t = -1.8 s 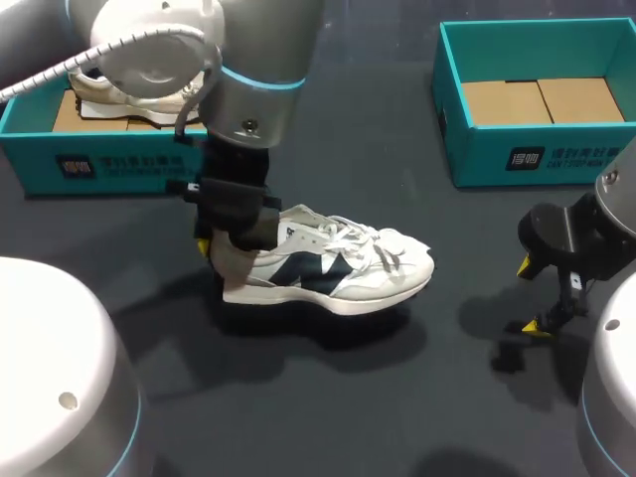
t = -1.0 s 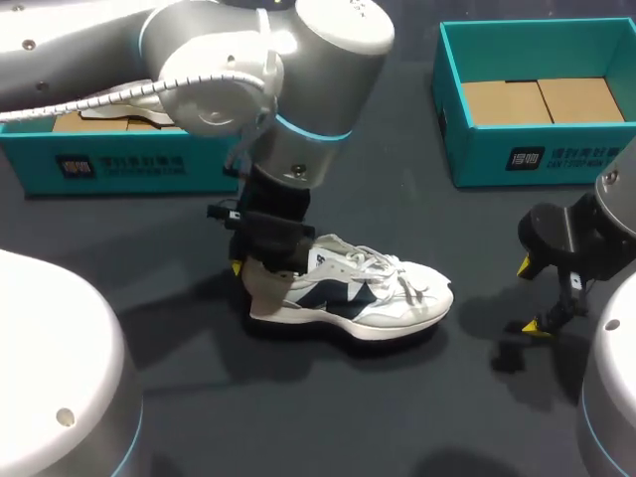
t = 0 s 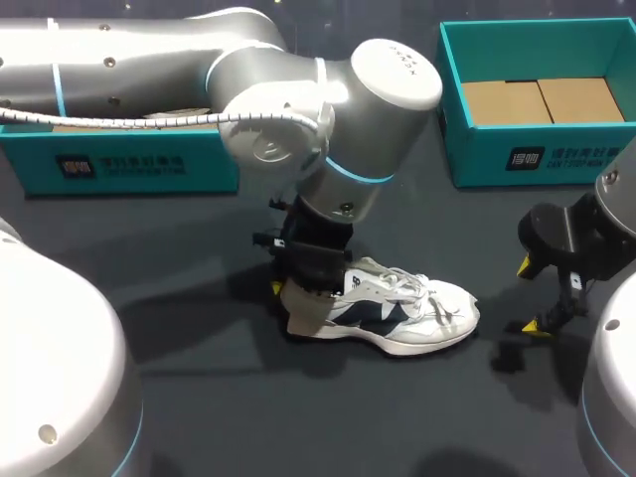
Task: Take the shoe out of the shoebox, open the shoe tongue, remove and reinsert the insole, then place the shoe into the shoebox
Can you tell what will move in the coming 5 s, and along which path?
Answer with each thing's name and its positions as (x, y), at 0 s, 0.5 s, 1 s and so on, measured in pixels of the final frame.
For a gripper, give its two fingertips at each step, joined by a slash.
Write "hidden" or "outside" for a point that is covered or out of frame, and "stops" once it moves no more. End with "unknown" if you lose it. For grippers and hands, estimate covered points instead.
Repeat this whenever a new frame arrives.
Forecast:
robot's left gripper: (282, 290)/(276, 290) (289, 295)/(283, 294) (289, 297)/(284, 296) (306, 295)/(273, 292) (300, 263)/(242, 269) (271, 249)/(215, 269) (246, 240)/(196, 269) (221, 256)/(184, 294) (205, 255)/(187, 298) (198, 264)/(191, 310) (197, 268)/(189, 315)

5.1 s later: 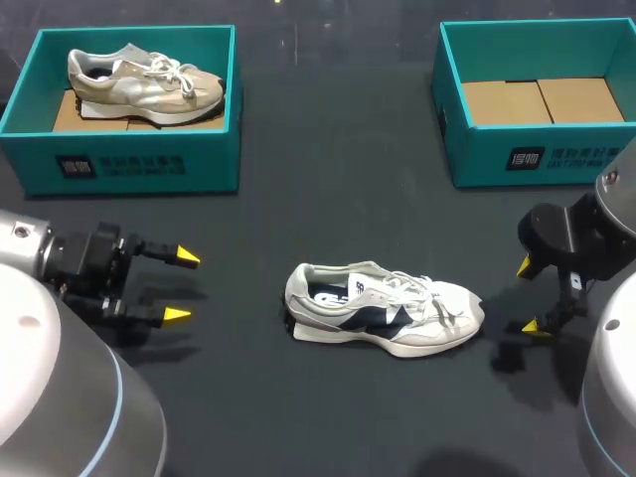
robot's left gripper: (197, 269)/(189, 315) (203, 272)/(194, 319) (221, 275)/(212, 322) (237, 277)/(226, 322) (237, 276)/(226, 321) (249, 277)/(242, 322) (266, 275)/(262, 318) (281, 277)/(279, 322) (295, 279)/(293, 323) (305, 281)/(304, 325) (312, 282)/(311, 326)

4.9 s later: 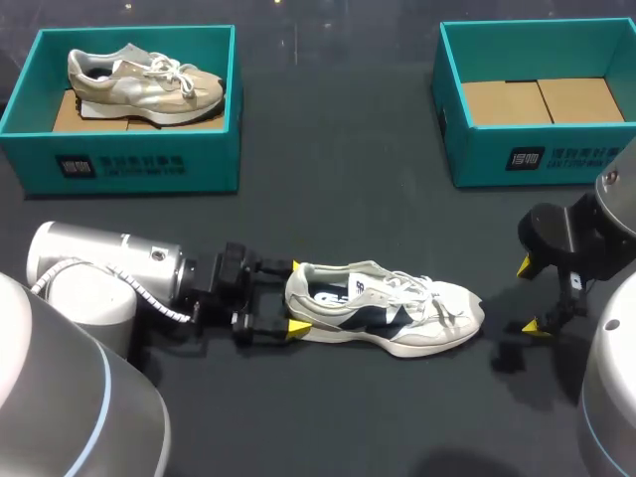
robot's left gripper: (311, 282)/(310, 326) (320, 285)/(317, 329) (325, 287)/(322, 332) (329, 289)/(327, 330) stops
robot's right gripper: (528, 333)/(523, 283) (528, 333)/(523, 283) (528, 333)/(523, 283) (528, 333)/(523, 283) (528, 333)/(523, 283) (527, 333)/(522, 283) (457, 311)/(482, 272) (416, 302)/(464, 276) (382, 300)/(443, 291) (359, 300)/(423, 299) (350, 289)/(412, 291)

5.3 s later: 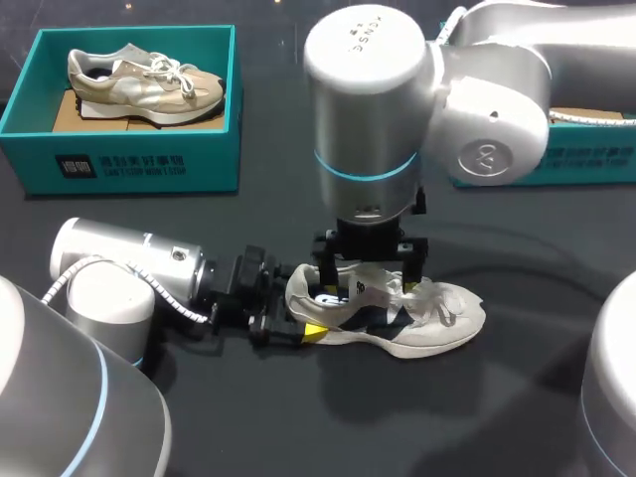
robot's right gripper: (338, 292)/(398, 290) (338, 292)/(396, 287) (342, 291)/(398, 285) (347, 299)/(401, 290) (358, 301)/(412, 290) (366, 292)/(420, 281) (385, 287)/(409, 283) (394, 284)/(395, 284) (405, 284)/(407, 284) (425, 284)/(427, 284) (439, 292)/(441, 292)

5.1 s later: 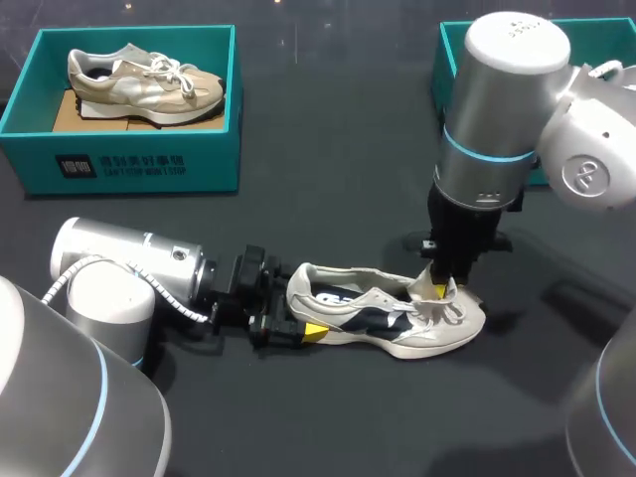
robot's right gripper: (440, 295)/(442, 295) (441, 300)/(469, 301) (458, 299)/(485, 299) (443, 276)/(471, 270) (399, 229)/(411, 221) (364, 233)/(364, 233) (361, 253)/(361, 253) (355, 275)/(355, 275) (347, 285)/(347, 285) (345, 288)/(345, 288) (349, 296)/(349, 296)

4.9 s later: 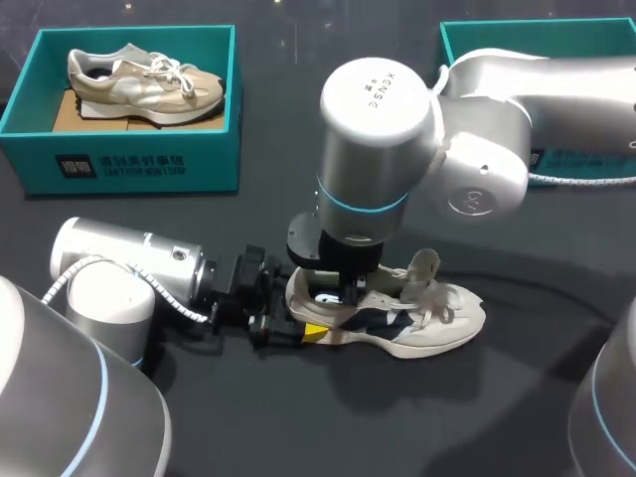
navy insole with white logo: (385, 316) (385, 316) (385, 316) (385, 316) (386, 316) (385, 311) (383, 305) (380, 301) (365, 298) (350, 295) (350, 294)
robot's right gripper: (346, 294)/(346, 294) (365, 299)/(365, 299) (374, 312)/(376, 293) (374, 322)/(375, 305) (376, 318)/(376, 317) (375, 313)/(375, 312) (390, 300)/(390, 298) (379, 290)/(378, 289) (355, 285)/(355, 284) (347, 289)/(344, 273) (347, 287)/(344, 270)

